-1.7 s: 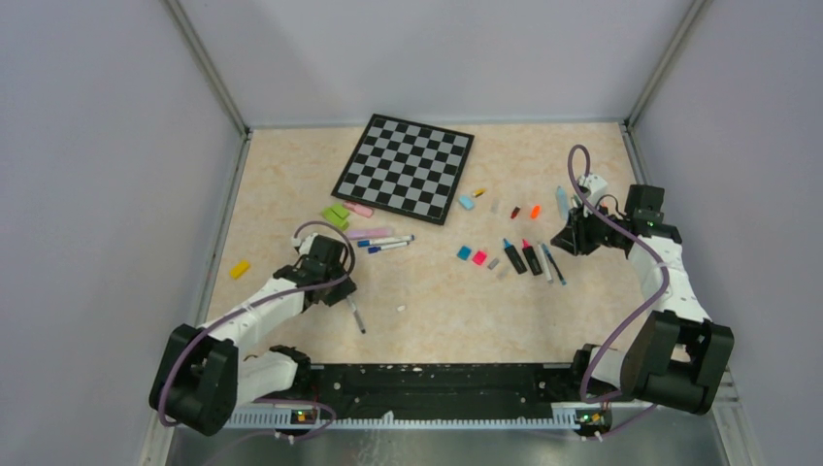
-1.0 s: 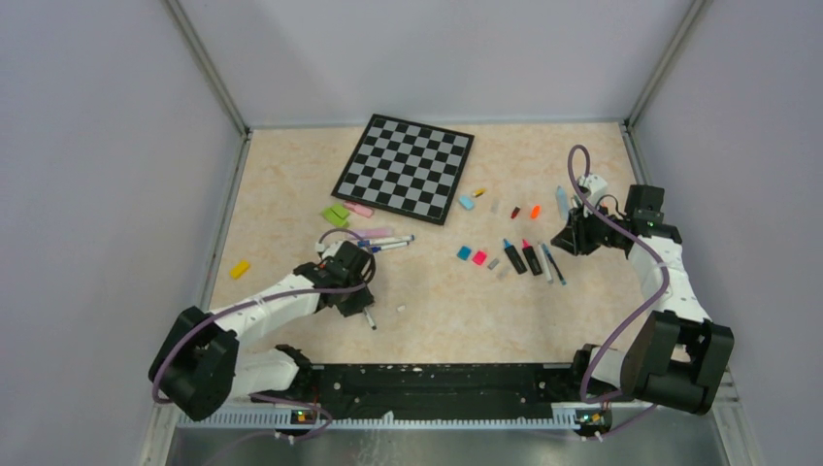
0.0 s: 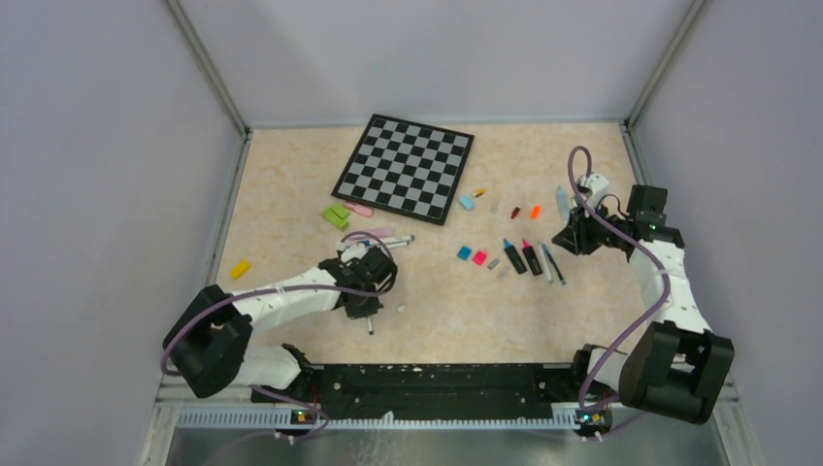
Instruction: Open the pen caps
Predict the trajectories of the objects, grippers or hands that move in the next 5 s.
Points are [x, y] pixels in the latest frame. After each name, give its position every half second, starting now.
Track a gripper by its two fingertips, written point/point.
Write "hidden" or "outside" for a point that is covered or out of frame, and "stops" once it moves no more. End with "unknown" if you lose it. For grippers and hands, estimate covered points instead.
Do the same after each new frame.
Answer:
white marker pen: [368, 310] [405, 285] [452, 257] [499, 237] [514, 232] [514, 233] [510, 248] [504, 262] [499, 265] [496, 264] [518, 251]
dark blue pen cap: hidden hidden [454, 233] [499, 213] [514, 209] [514, 210] [507, 227] hidden hidden [440, 167] [424, 188]
robot's left gripper: [368, 313]/[368, 313] [396, 297]/[396, 297] [450, 268]/[450, 269] [504, 243]/[504, 243] [517, 241]/[517, 241] [515, 237]/[521, 241] [465, 227]/[483, 254] [485, 234]/[497, 255] [504, 243]/[504, 243] [454, 167]/[454, 167] [424, 174]/[424, 174]
robot's right gripper: [553, 238]/[558, 235] [547, 239]/[551, 235] [528, 252]/[532, 245] [514, 257]/[516, 248] [509, 253]/[511, 248] [509, 252]/[509, 252] [510, 262]/[510, 262] [501, 281]/[501, 280] [500, 284]/[500, 284] [498, 279]/[498, 279] [524, 260]/[524, 259]

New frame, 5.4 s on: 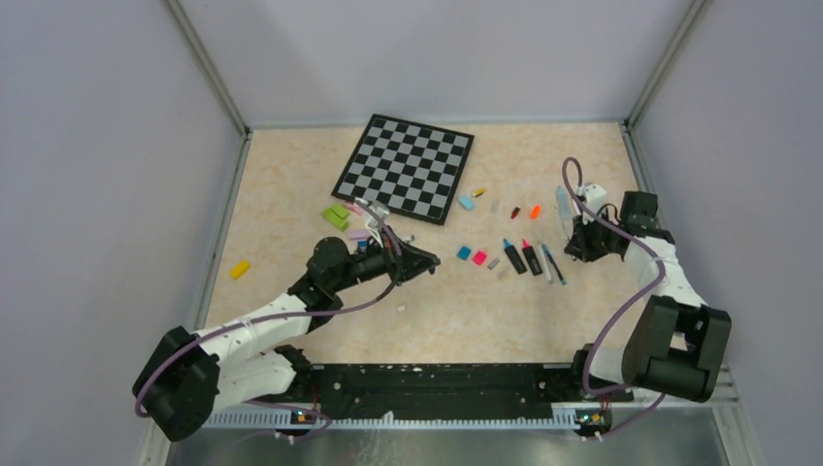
white marker pen: [568, 237] [567, 245] [565, 253] stops
dark blue pen cap: [432, 269] [435, 283] [439, 298] [443, 307] [451, 304] [479, 294] [508, 283] [514, 281] stops
robot's left gripper: [439, 258]/[439, 258] [449, 290]/[449, 290] [448, 294]/[448, 294] [450, 301]/[450, 301] [460, 296]/[460, 296] [500, 261]/[500, 261] [523, 271]/[523, 271] [516, 277]/[519, 279] [514, 274]/[519, 276] [468, 246]/[484, 259] [382, 211]/[410, 230]
robot's right gripper: [568, 248]/[568, 248] [571, 268]/[572, 268] [568, 271]/[573, 269] [569, 266]/[575, 263] [568, 249]/[574, 246] [566, 241]/[572, 237] [566, 239]/[573, 235] [566, 239]/[573, 235] [566, 239]/[573, 235] [562, 241]/[569, 237] [559, 243]/[565, 238]

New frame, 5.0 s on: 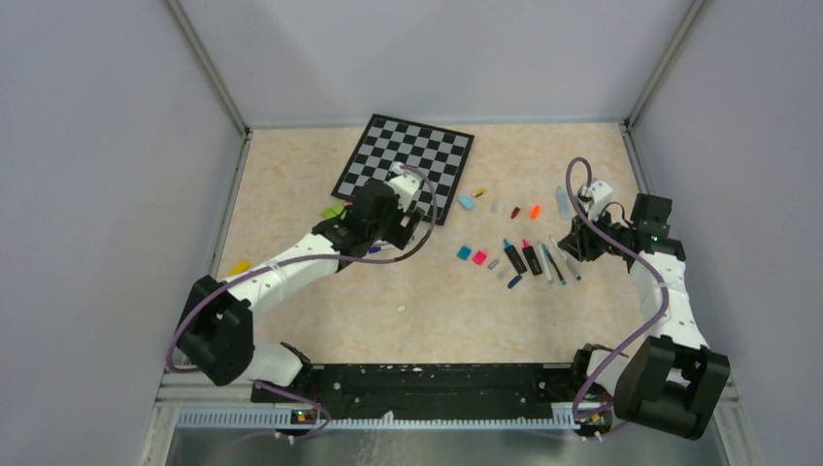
pink highlighter: hidden hidden hidden hidden hidden hidden [346, 211] [347, 213] [350, 215] [370, 214] [422, 253]
robot's left gripper: [379, 210]/[408, 229] [353, 209]/[386, 212] [356, 223]/[376, 213] [356, 225]/[375, 215] [349, 221]/[367, 211] [343, 218]/[355, 211] [335, 213]/[347, 207] [341, 212]/[347, 209] [343, 221]/[349, 218] [358, 217]/[364, 214] [430, 263]/[433, 266]
robot's right gripper: [559, 243]/[565, 238] [560, 242]/[566, 237] [560, 242]/[566, 237] [560, 242]/[566, 237] [560, 242]/[566, 237] [560, 242]/[566, 237] [560, 242]/[566, 237] [560, 241]/[566, 237] [560, 241]/[566, 236] [550, 244]/[556, 238] [513, 289]/[515, 264]

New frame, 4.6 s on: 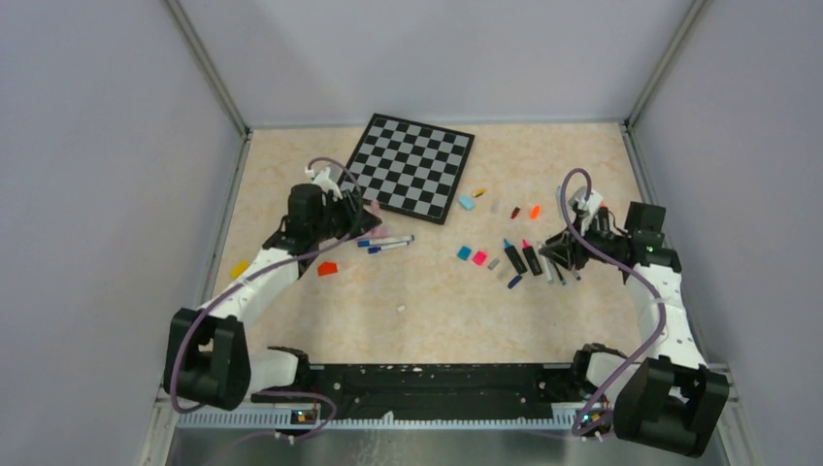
pink highlighter: [375, 214] [438, 267] [476, 298] [486, 314] [487, 316] [487, 304] [486, 291] [481, 279] [479, 278] [477, 278] [472, 276]
robot's left gripper: [375, 222]/[380, 220] [441, 271]/[444, 274] [476, 301]/[476, 303] [485, 317]/[486, 319] [486, 320]/[487, 322] [485, 307]/[486, 315] [443, 266]/[452, 295] [454, 272]/[460, 291] [473, 278]/[475, 287] [474, 281]/[475, 282] [455, 277]/[455, 278]
robot's right gripper: [539, 249]/[544, 242] [512, 298]/[513, 271] [505, 317]/[501, 287] [499, 322]/[494, 303] [496, 318]/[494, 312] [497, 318]/[495, 315] [496, 289]/[495, 286] [491, 278]/[491, 276] stops

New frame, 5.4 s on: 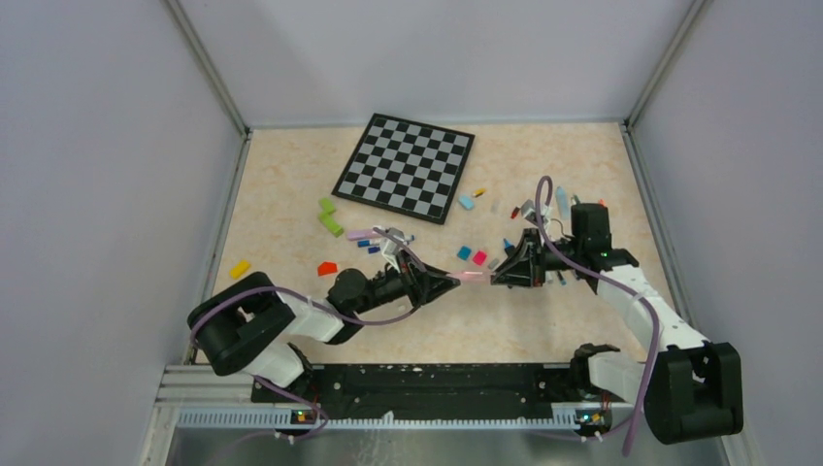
pink highlighter: [468, 275] [478, 269] [478, 269] [478, 269] [478, 269] [478, 269] [478, 271] [479, 273] [480, 274] [490, 264] [535, 243]
robot's left gripper: [459, 278]/[460, 280] [475, 280]/[475, 289] [454, 271]/[455, 281] [463, 278]/[463, 280] [478, 281]/[479, 281] [484, 270]/[485, 273] [460, 271]/[460, 271] [471, 285]/[471, 285] [480, 281]/[480, 281] [479, 268]/[482, 271] [399, 222]/[422, 244]
robot's right gripper: [490, 278]/[490, 276] [492, 273]/[492, 271] [492, 273]/[492, 271] [492, 274]/[492, 272] [492, 275]/[492, 272] [492, 275]/[492, 273] [492, 275]/[492, 273] [492, 275]/[492, 273] [492, 275]/[492, 273] [496, 274]/[496, 271] [543, 247]/[544, 246]

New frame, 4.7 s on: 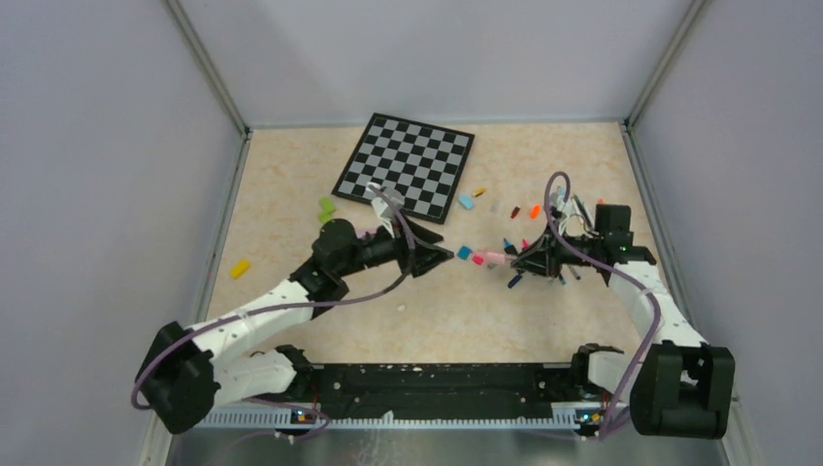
pink highlighter: [496, 257] [568, 231] [575, 238] [577, 244] stops
robot's left gripper: [445, 239]/[454, 253] [381, 224]/[408, 246] [376, 227]/[404, 248] [376, 231]/[404, 252] [383, 233]/[410, 251] [380, 234]/[409, 247] [380, 225]/[396, 240] [370, 227]/[377, 235] [366, 228]/[373, 235] [368, 227]/[370, 229] [388, 213]/[391, 214]
robot's right gripper: [512, 262]/[513, 260] [579, 241]/[580, 240] [586, 248]/[588, 248] [589, 254]/[592, 256] [595, 259]/[609, 267] [591, 238]/[606, 237] [581, 245]/[594, 241] [579, 248]/[591, 244] [577, 249]/[588, 245] [576, 249]/[588, 245] [560, 260]/[572, 248]

